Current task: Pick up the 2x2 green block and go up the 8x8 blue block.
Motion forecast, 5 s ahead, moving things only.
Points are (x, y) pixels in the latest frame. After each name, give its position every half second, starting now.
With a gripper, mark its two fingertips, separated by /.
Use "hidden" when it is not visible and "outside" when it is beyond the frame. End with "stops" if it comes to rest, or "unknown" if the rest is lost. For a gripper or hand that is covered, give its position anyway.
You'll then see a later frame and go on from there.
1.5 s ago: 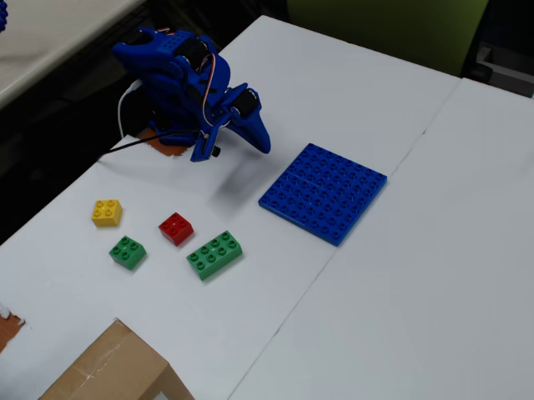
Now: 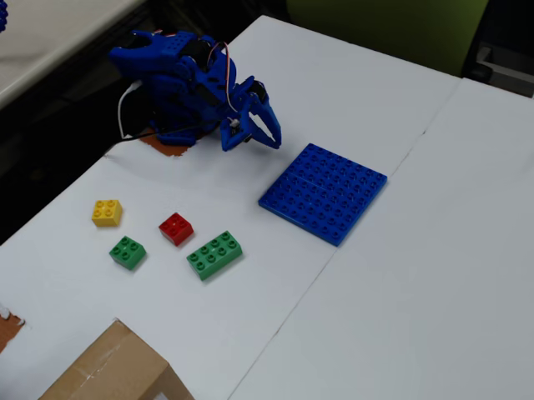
2x2 green block: (128, 252) (128, 252) (128, 252) (128, 252) (128, 252) (128, 252) (120, 265) stops
blue robot gripper: (276, 148)/(279, 145) (227, 163)/(237, 151) (178, 178)/(195, 157) (131, 217)/(154, 188) (112, 258)/(139, 228) (110, 268)/(134, 242) (113, 267)/(124, 255) (118, 261)/(123, 255) (92, 277)/(118, 248) (109, 284)/(128, 257) (115, 282)/(129, 260)

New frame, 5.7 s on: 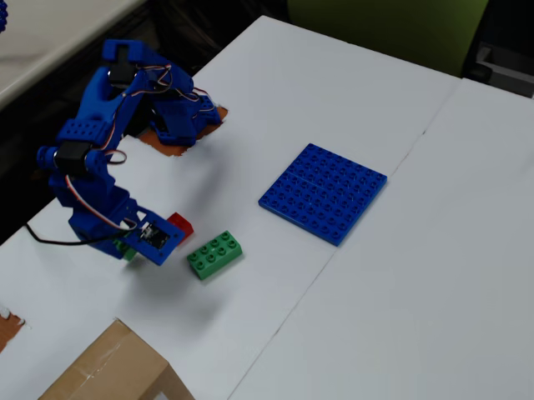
2x2 green block: (125, 248) (200, 178) (288, 140) (322, 131) stops
blue robot gripper: (120, 258)/(133, 239) (192, 189)/(207, 171) (279, 153)/(296, 132) (317, 144)/(332, 121) (321, 142)/(335, 119) stops

